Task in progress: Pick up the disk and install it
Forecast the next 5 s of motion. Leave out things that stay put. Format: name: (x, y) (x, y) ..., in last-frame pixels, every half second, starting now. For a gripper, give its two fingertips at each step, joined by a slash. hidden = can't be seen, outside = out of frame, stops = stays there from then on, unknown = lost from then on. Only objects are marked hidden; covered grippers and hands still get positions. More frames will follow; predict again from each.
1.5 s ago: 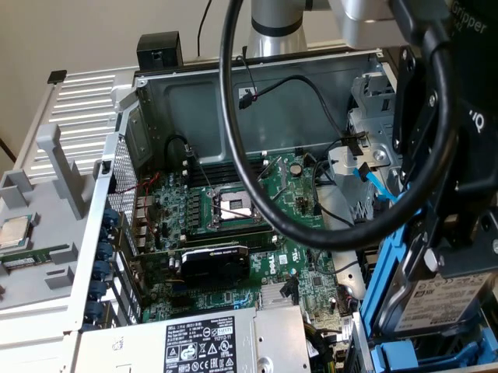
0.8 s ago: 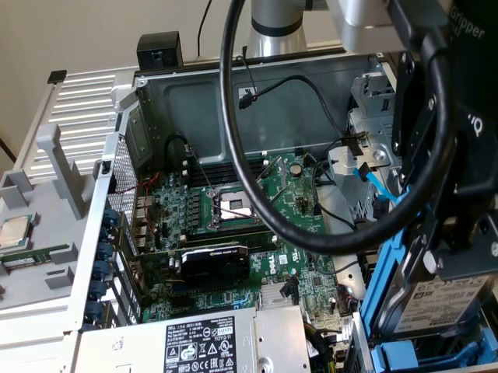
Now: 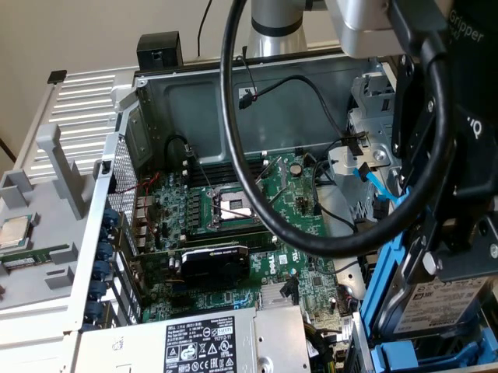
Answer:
hard disk in blue caddy: (429, 288) (421, 307) (413, 325) (412, 329) stops
black two-finger gripper: (417, 281)/(410, 262) (417, 285)/(405, 249) (417, 288)/(400, 236) (417, 287)/(399, 231) (417, 284)/(399, 228) (417, 281)/(399, 225) (416, 278)/(399, 221) (416, 267)/(399, 212) (416, 258)/(399, 206) (417, 254)/(399, 203) (419, 250)/(401, 199)

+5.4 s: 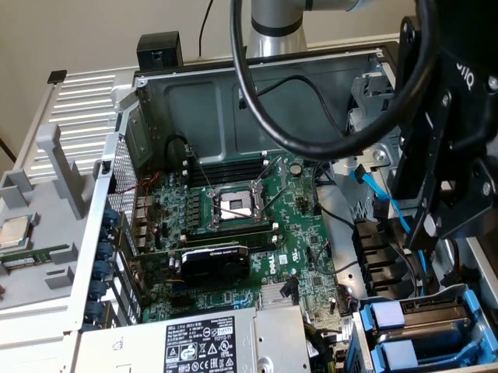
black two-finger gripper: (420, 248)/(402, 197) (425, 255)/(403, 183) (426, 259)/(404, 175) (426, 258)/(407, 174) (428, 258)/(410, 173) (434, 256)/(415, 172) (441, 253)/(422, 170) (444, 249)/(428, 167) (445, 249)/(431, 167) (452, 246)/(440, 164) (467, 240)/(453, 161)

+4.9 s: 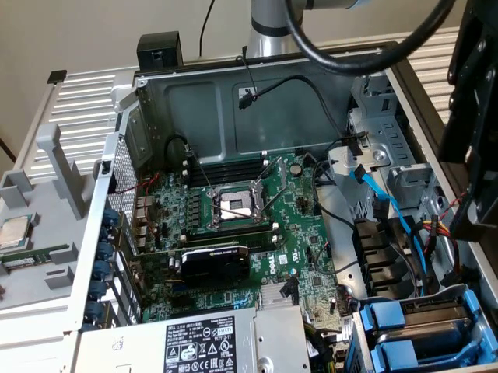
black two-finger gripper: (465, 241)/(451, 161) (476, 237)/(462, 159) (481, 235)/(468, 160) (476, 239)/(468, 165) (469, 242)/(465, 170) (460, 241)/(458, 171) (451, 242)/(450, 172) (445, 245)/(444, 176) (443, 252)/(442, 184) (441, 260)/(440, 191) (439, 267)/(437, 198)

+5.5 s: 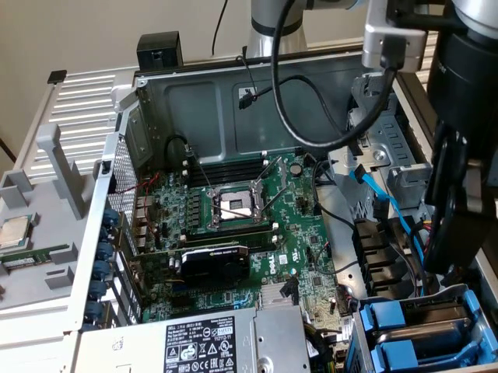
black two-finger gripper: (436, 273)/(436, 204) (434, 276)/(435, 208) (433, 278)/(435, 211) (433, 279)/(437, 211) (432, 278)/(436, 213) (432, 274)/(435, 217) (432, 267)/(435, 227) (432, 262)/(434, 233) (431, 257)/(433, 236) stops

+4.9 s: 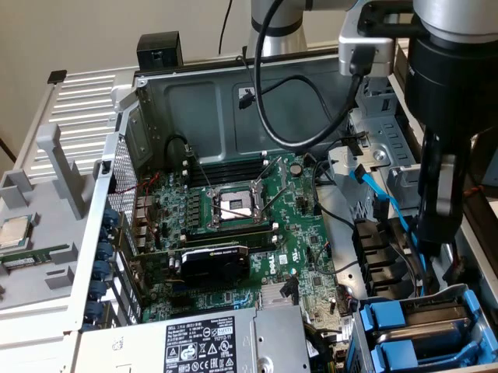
black two-finger gripper: (429, 255)/(430, 235) (430, 256)/(430, 235) (431, 256)/(430, 236) (432, 257)/(430, 236) (433, 258)/(430, 237) (432, 262)/(430, 241) (431, 265)/(430, 244) (430, 269)/(430, 248) (428, 268)/(430, 247) (427, 266)/(429, 245) (425, 263)/(429, 243)

